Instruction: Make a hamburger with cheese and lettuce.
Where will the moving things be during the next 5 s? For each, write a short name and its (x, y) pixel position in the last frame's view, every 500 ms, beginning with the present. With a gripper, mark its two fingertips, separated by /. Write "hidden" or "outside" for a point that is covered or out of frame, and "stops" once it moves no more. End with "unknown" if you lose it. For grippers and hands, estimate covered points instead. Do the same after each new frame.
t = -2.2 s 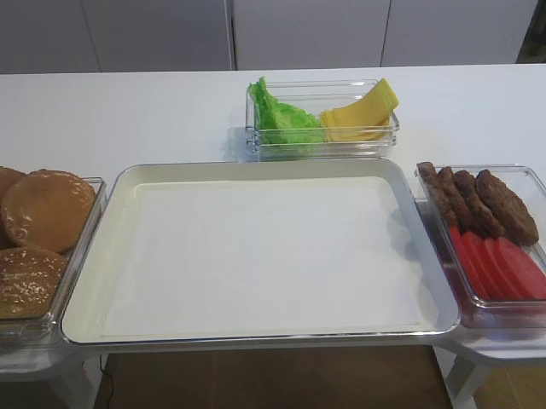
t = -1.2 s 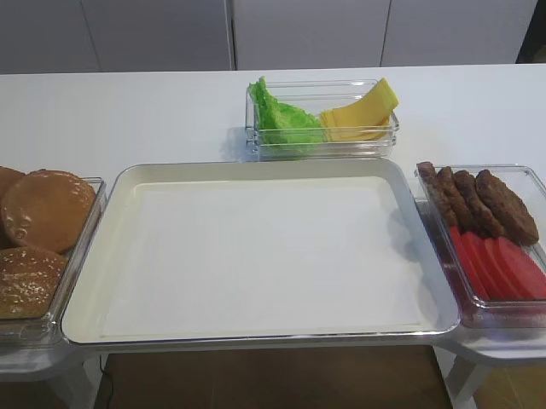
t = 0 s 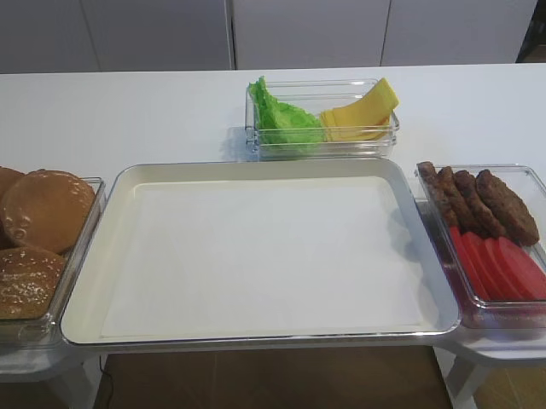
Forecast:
bottom bun half: (2, 203) (2, 203) (2, 203) (2, 203) (2, 203) (2, 203) (2, 203) (2, 202) (1, 197) (0, 180) (1, 158)

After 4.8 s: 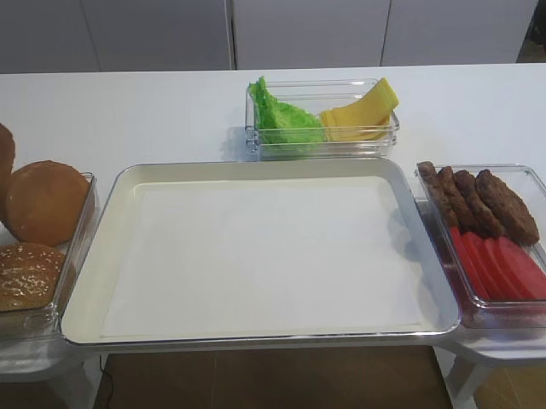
bottom bun half: (0, 164) (3, 147) (39, 156) (106, 173) (180, 179) (209, 202) (220, 213) (224, 220) (225, 224) (226, 226) (229, 231)
black robot gripper: outside outside (25, 131)/(29, 119) (108, 150)/(114, 142) (195, 181)/(188, 169) (226, 202)/(217, 190) (239, 214)/(230, 201) (244, 220)/(235, 208) (246, 225)/(238, 211) (249, 229)/(240, 215) (254, 235)/(243, 219)

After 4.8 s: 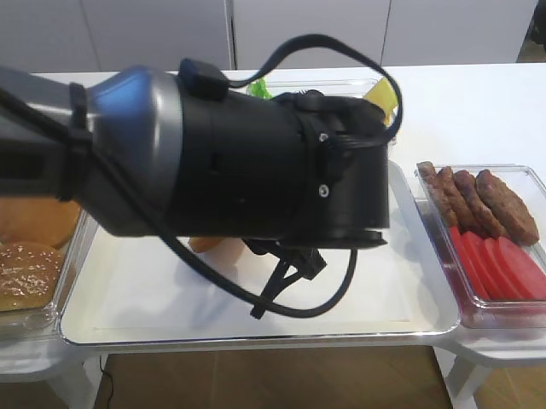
bottom bun half: (226, 228) (234, 238) (240, 245) stops
black robot gripper: (251, 232)/(242, 217) (260, 241)/(246, 221) (269, 250)/(250, 225) (259, 246)/(229, 222) (216, 218)/(179, 200) (123, 163)/(82, 156) outside outside outside outside outside

